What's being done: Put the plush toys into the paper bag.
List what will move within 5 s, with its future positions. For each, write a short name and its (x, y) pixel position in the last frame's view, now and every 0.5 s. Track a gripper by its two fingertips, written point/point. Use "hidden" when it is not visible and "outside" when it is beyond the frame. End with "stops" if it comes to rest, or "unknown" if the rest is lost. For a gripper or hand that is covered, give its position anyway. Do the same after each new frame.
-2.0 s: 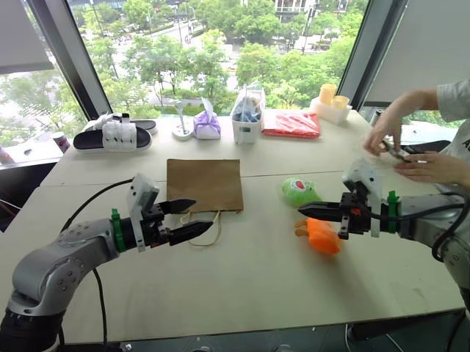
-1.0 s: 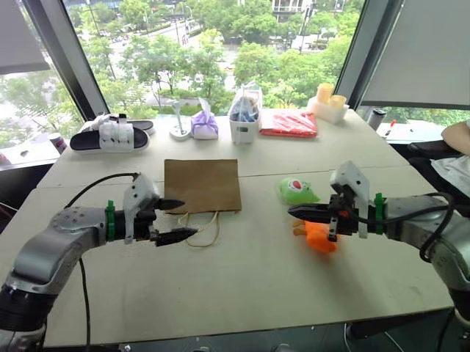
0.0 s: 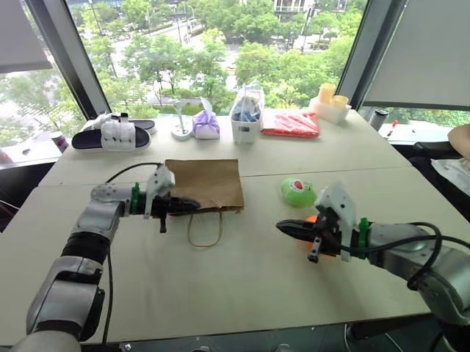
brown paper bag: (204, 186) (210, 198) (202, 196) (204, 208) (205, 207) (206, 205) (206, 203) (205, 201) stops
green plush toy: (300, 193) (289, 191) (287, 191) (287, 191) (287, 191) (289, 186) (288, 174) (258, 186) (228, 197) (222, 202) (221, 206)
orange plush toy: (320, 235) (311, 231) (310, 230) (310, 230) (310, 230) (310, 230) (312, 230) (312, 231) (313, 232) (317, 228) (323, 223)
left gripper: (200, 204)/(201, 206) (228, 167)/(229, 169) (209, 120)/(210, 122) (225, 156)/(227, 158) (228, 155)/(229, 157) (226, 154)/(228, 156) (223, 152)/(224, 154) (219, 146)/(220, 149) (215, 140)/(217, 143) stops
right gripper: (276, 224)/(276, 227) (225, 202)/(224, 205) (222, 208)/(222, 210) (254, 188)/(253, 190) (295, 176)/(277, 192) (293, 178)/(276, 192) (295, 165)/(281, 179) (266, 174)/(252, 189) (236, 183)/(224, 198) (278, 180)/(262, 201) (309, 199)/(295, 216)

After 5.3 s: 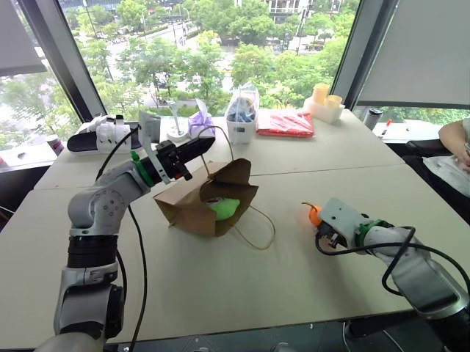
brown paper bag: (207, 199) (199, 197) (188, 195) (183, 197) (185, 202) (188, 201) (192, 200) (224, 193) (248, 199) (251, 205) (252, 205)
green plush toy: (220, 209) (213, 205) (204, 201) (202, 203) (206, 206) (209, 202) (211, 197) (231, 194) (249, 206) (251, 213) (252, 212)
orange plush toy: (326, 219) (283, 202) (231, 185) (209, 183) (208, 188) (206, 187) (206, 184) (232, 178) (250, 187) (250, 193) (250, 192)
left gripper: (214, 137)/(216, 139) (213, 132)/(214, 134) (211, 125)/(212, 127) (208, 124)/(209, 126) (204, 126)/(205, 129) (204, 126)/(205, 128) (204, 125)/(206, 127) (209, 126)/(210, 129) (215, 154)/(217, 156) (215, 173)/(223, 179) (213, 185)/(224, 194)
right gripper: (328, 210)/(315, 225) (287, 193)/(274, 209) (235, 177)/(223, 193) (235, 164)/(219, 183) (269, 171)/(248, 192) (267, 198)/(249, 216) (258, 206)/(250, 215) (272, 163)/(270, 165) (273, 159)/(273, 163) (275, 177)/(274, 187) (293, 179)/(285, 193)

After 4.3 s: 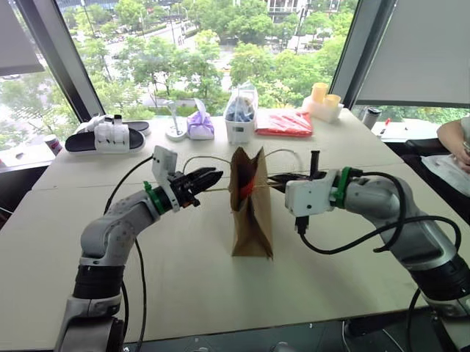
brown paper bag: (251, 205) (252, 205) (252, 205) (253, 205) (253, 206) (250, 208) (247, 203) (240, 197) (242, 194) (265, 204) (264, 213)
left gripper: (216, 169)/(223, 172) (214, 180)/(224, 188) (212, 192)/(224, 204) (216, 203)/(230, 218) (238, 206)/(253, 227) (243, 208)/(263, 228) (231, 202)/(251, 220) (229, 207)/(238, 212) (221, 203)/(223, 205) (230, 202)/(231, 205) (227, 208)/(228, 216)
right gripper: (267, 177)/(269, 185) (285, 178)/(281, 191) (304, 179)/(292, 196) (308, 183)/(293, 200) (264, 196)/(264, 198) (252, 204)/(252, 206) (251, 205)/(251, 207) (255, 204)/(255, 206) (280, 199)/(280, 201) (331, 194)/(330, 197) (336, 208)/(336, 210)

